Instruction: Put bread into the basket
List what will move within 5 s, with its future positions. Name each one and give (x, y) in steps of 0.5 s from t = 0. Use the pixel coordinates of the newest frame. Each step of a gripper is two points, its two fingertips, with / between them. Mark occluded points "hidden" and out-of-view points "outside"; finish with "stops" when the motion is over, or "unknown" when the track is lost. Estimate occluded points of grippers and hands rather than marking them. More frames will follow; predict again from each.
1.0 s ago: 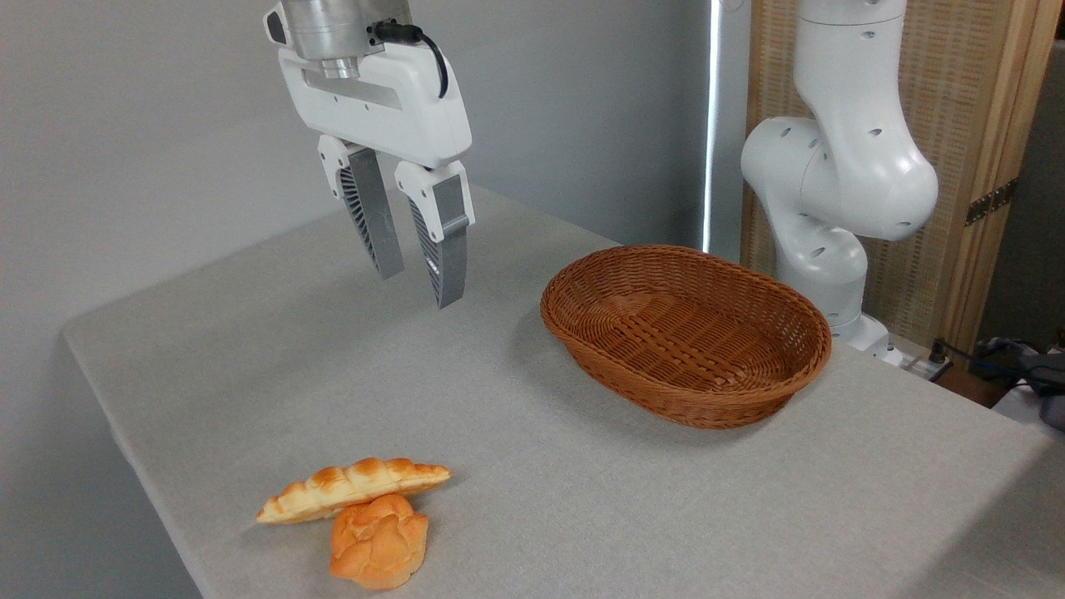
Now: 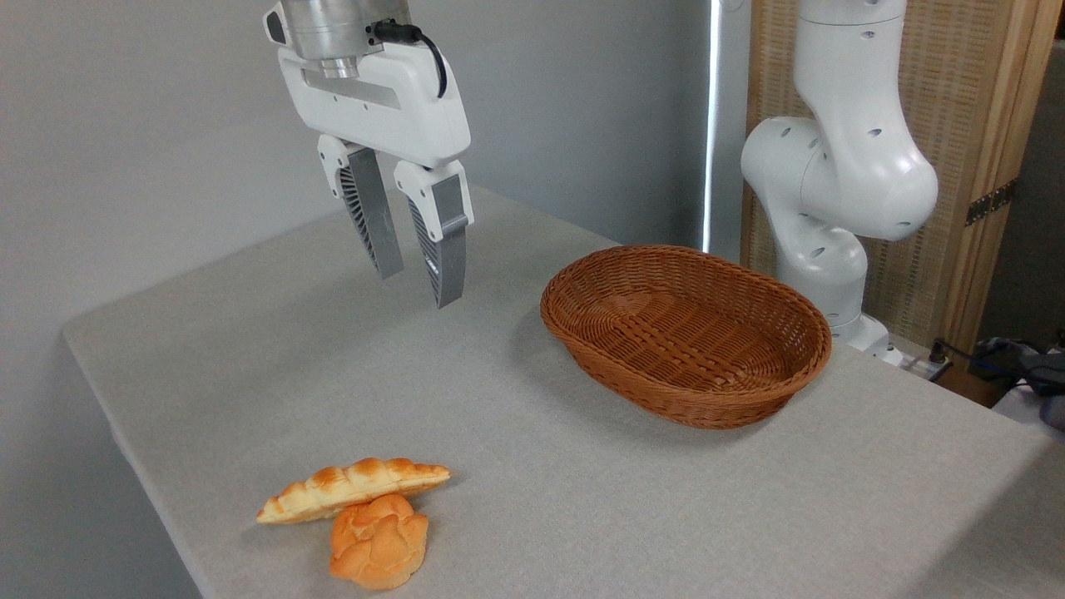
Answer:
long croissant bread: (353, 489) (353, 489) (353, 489) (352, 491) (351, 492) (351, 497) (351, 492) (351, 492) (351, 492) (344, 476) (339, 456)
robot gripper: (391, 275)/(448, 303) (379, 280)/(434, 310) (368, 285)/(421, 316) (346, 360)/(387, 396) (324, 436)/(353, 475) (333, 462)/(350, 503) (341, 472)/(355, 515) (344, 476)/(357, 519) (344, 479)/(358, 521) (341, 471)/(352, 501) (339, 457)/(349, 479)

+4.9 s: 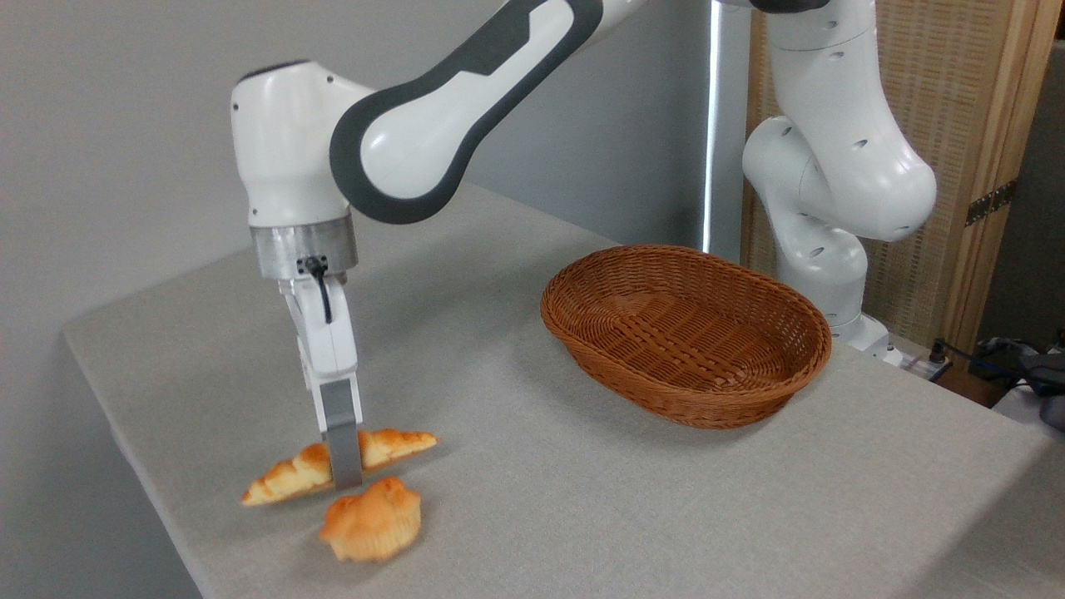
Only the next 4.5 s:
long croissant bread: (338, 463) (356, 417) (436, 327) (559, 262) (599, 255) (618, 261) (636, 278) (654, 313) stops
round knotted bun: (373, 521) (379, 551) stops
robot gripper: (338, 464)/(348, 486) (353, 416)/(369, 437) (427, 325)/(454, 343) (547, 264)/(578, 276) (585, 257)/(618, 268) (603, 264)/(639, 275) (610, 264)/(651, 280) (601, 253)/(652, 281) (494, 217)/(545, 249) (410, 221)/(466, 255)

